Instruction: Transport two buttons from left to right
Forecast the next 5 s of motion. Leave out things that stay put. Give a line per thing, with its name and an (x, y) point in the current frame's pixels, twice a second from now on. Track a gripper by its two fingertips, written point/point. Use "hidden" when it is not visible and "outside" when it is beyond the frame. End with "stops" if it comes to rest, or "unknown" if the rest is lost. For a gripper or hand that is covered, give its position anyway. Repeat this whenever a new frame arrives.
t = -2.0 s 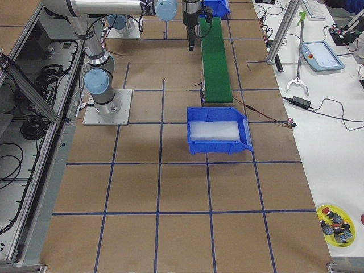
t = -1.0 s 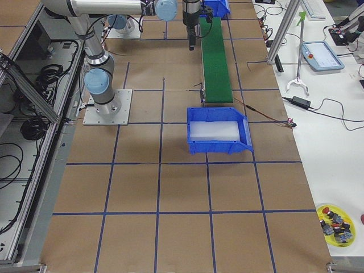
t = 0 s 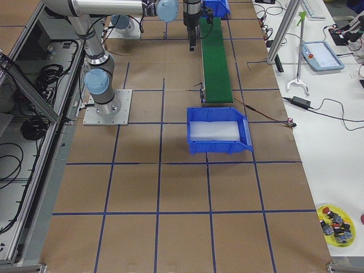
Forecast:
robot's left gripper: outside outside outside outside outside/(202, 3) (198, 4)/(198, 10) (198, 6)/(198, 11) (199, 7)/(199, 9) outside/(202, 1) outside outside

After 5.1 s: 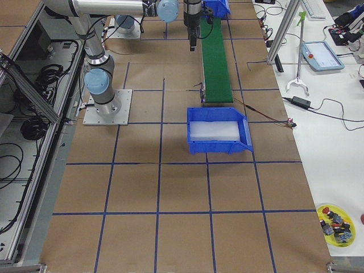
yellow push button: hidden hidden hidden (212, 24) (212, 27) (213, 29) (213, 31) (213, 34) (213, 36) (214, 38) (214, 40)
robot's left gripper: outside (211, 8)/(212, 11) (211, 22)/(213, 24) (210, 22)/(212, 26) (212, 10)/(215, 17) outside/(216, 3) outside outside outside outside/(212, 3) (210, 5)/(211, 11)

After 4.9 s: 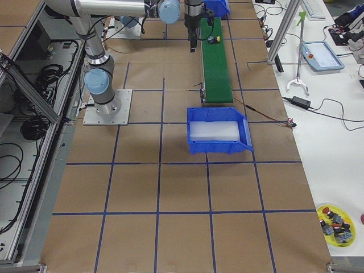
yellow push button: (214, 40) (214, 42) (215, 44) (215, 47) (215, 49) (215, 52) (216, 54) (216, 57) (216, 59) (217, 62) (217, 64)
robot's left gripper: (211, 4)/(211, 9) (210, 6)/(211, 11) (211, 5)/(212, 7) outside outside outside (211, 2)/(212, 5) (211, 15)/(211, 18) (209, 23)/(209, 26) (210, 21)/(210, 25) (213, 8)/(213, 14)
robot's right gripper: (191, 42)/(192, 52) (191, 42)/(192, 52) (191, 42)/(193, 52) (191, 42)/(193, 52) (192, 42)/(193, 53) (193, 42)/(195, 53) (194, 43)/(196, 53) (195, 44)/(197, 54) (195, 44)/(197, 55) (195, 44)/(197, 55) (199, 44)/(201, 55)

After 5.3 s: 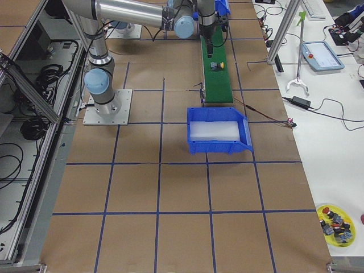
yellow push button: (217, 66) (218, 69) (218, 71) (218, 73) (218, 76) (222, 70) (229, 86) (225, 100) (215, 113) (206, 126) (204, 130)
robot's left gripper: outside/(211, 5) outside outside stops
robot's right gripper: (207, 47)/(209, 57) (220, 57)/(223, 67) (223, 63)/(225, 74) (220, 69)/(222, 80) (221, 74)/(222, 78) (225, 69)/(226, 73) (234, 82)/(236, 87) (230, 103)/(233, 109) (218, 115)/(220, 120) (209, 125)/(209, 131) (206, 130)/(206, 136)

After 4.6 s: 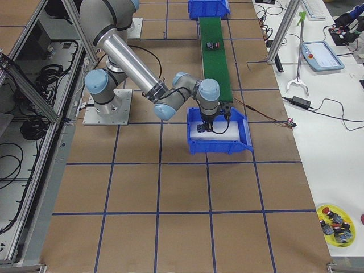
red push button: (213, 46) (213, 48) (214, 50) (214, 52) (214, 54) (214, 57) (215, 59) (215, 61) (215, 63) (215, 66) (215, 68)
robot's right gripper: (208, 126)/(209, 132) (206, 131)/(206, 136) (206, 129)/(206, 138) (209, 121)/(211, 136) (216, 99)/(217, 114) (221, 65)/(219, 79) (216, 45)/(215, 57) (214, 44)/(213, 56) (213, 46)/(213, 58) (213, 48)/(213, 59) (216, 52)/(215, 63)

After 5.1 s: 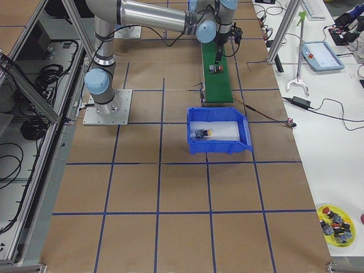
red push button: (216, 69) (216, 71) (216, 74) (217, 76) (220, 75) (224, 75) (228, 84) (231, 102) (228, 115) (226, 123) (224, 128)
robot's right gripper: (217, 53)/(217, 64) (220, 60)/(220, 70) (219, 66)/(219, 76) (217, 72)/(216, 82) (216, 77)/(216, 82) (221, 75)/(221, 80) (229, 81)/(230, 86) (230, 101)/(232, 107) (227, 115)/(228, 122) (224, 123)/(225, 130) (223, 130)/(223, 137)

